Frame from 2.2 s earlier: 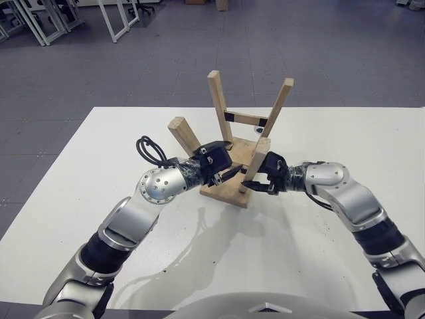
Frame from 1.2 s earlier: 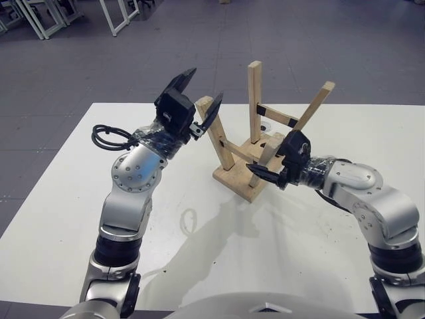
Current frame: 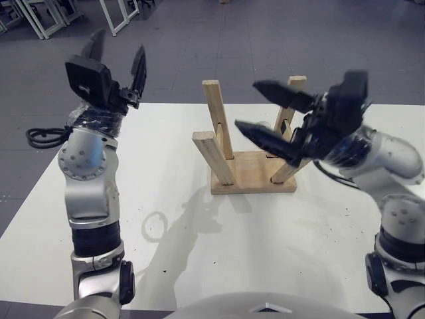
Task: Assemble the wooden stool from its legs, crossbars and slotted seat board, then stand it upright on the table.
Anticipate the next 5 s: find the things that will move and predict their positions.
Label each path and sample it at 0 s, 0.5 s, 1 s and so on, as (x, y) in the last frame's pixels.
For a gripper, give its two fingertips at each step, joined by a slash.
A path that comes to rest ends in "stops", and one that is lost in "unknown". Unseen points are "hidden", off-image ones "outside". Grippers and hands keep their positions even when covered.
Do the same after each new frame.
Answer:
wooden stool: (260, 144) (260, 144) (260, 144) (260, 144) (267, 158) (280, 183) (281, 193) stops
left gripper: (104, 29)/(143, 45) (153, 76)/(176, 94) (203, 124)/(210, 144) (208, 136)/(212, 149) (205, 143)/(209, 151) (203, 148)/(208, 149) (220, 154)/(224, 148) (218, 155)/(223, 149) (197, 145)/(198, 139) (176, 136)/(173, 128) (187, 192)/(194, 207)
right gripper: (253, 84)/(234, 122) (288, 105)/(278, 137) (323, 127)/(321, 151) (314, 136)/(310, 152) (315, 132)/(312, 137) (311, 124)/(308, 116) (286, 148)/(289, 142) (285, 152)/(289, 146) (309, 149)/(316, 141) (334, 146)/(343, 136) (340, 208)/(343, 224)

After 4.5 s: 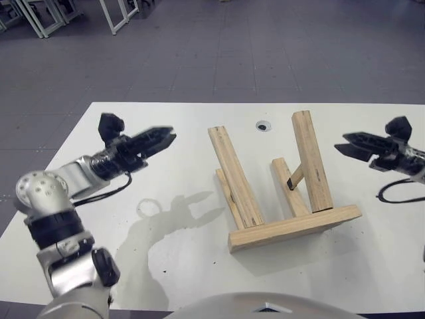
wooden stool: (281, 193) (280, 193) (261, 186) (238, 177) (233, 174) (233, 171) (232, 169) (236, 162) (241, 166) (244, 156) (245, 135)
left gripper: (176, 136)/(173, 128) (187, 192)/(194, 207) (181, 203)/(190, 224) (171, 202)/(179, 225) (180, 201)/(187, 220) (189, 197)/(197, 212) (188, 191)/(196, 206) (187, 173)/(193, 183) (184, 170)/(188, 174) (188, 150)/(191, 147) (197, 116)/(198, 105)
right gripper: (334, 146)/(343, 136) (340, 208)/(343, 224) (311, 209)/(309, 229) (273, 195)/(268, 213) (274, 189)/(268, 210) (280, 187)/(278, 210) (279, 189)/(276, 204) (289, 174)/(288, 184) (306, 175)/(305, 180) (303, 152)/(303, 150) (286, 111)/(287, 99)

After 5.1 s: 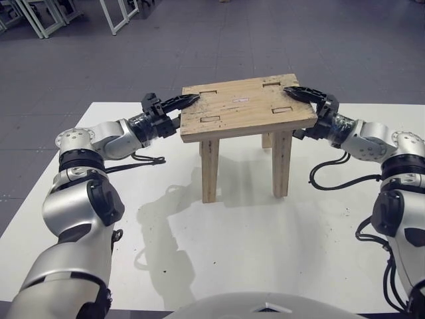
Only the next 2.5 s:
wooden stool: (246, 131) (247, 134) (236, 134) (237, 134) (239, 138) (240, 139)
left gripper: (199, 110)/(200, 96) (203, 117)/(207, 85) (187, 114)/(180, 85) outside (179, 62)/(207, 63) (142, 72)/(175, 75)
right gripper: (283, 102)/(284, 89) (277, 128)/(282, 96) (302, 96)/(313, 65) outside (292, 56)/(259, 63) (332, 75)/(295, 75)

